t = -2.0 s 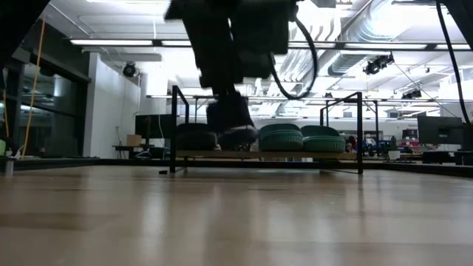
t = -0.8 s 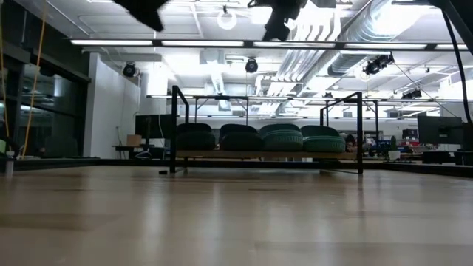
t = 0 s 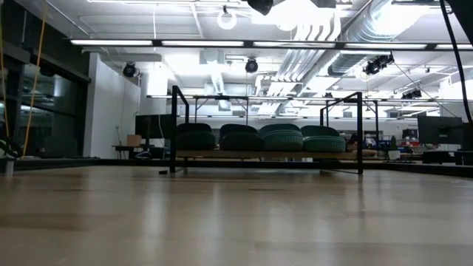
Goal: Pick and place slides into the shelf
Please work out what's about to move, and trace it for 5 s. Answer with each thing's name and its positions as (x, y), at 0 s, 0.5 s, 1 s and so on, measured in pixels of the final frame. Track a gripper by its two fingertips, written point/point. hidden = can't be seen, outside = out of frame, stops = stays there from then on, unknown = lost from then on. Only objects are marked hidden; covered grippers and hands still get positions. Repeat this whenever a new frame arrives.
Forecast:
robot's left gripper: outside outside outside outside outside outside outside outside (125, 8)/outside (110, 27)/(102, 16) (103, 47)/(95, 37)
robot's right gripper: outside outside outside outside outside outside outside outside outside (382, 2)/(370, 18) (383, 17)/(372, 30)

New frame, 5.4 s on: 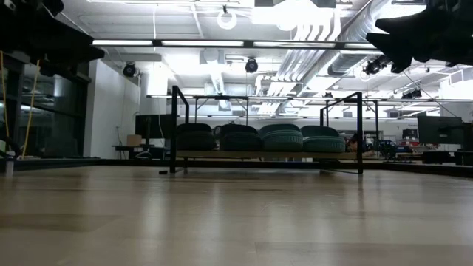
robot's left gripper: (103, 53)/(95, 43) (106, 41)/(97, 28) (113, 69)/(108, 58) (122, 71)/(116, 62) (127, 71)/(120, 63) stops
robot's right gripper: (373, 26)/(365, 37) (368, 41)/(359, 52) (368, 44)/(359, 56) (368, 42)/(360, 54) (371, 35)/(362, 46) (358, 58)/(356, 68) (358, 78)/(355, 86) (357, 82)/(355, 94) stops

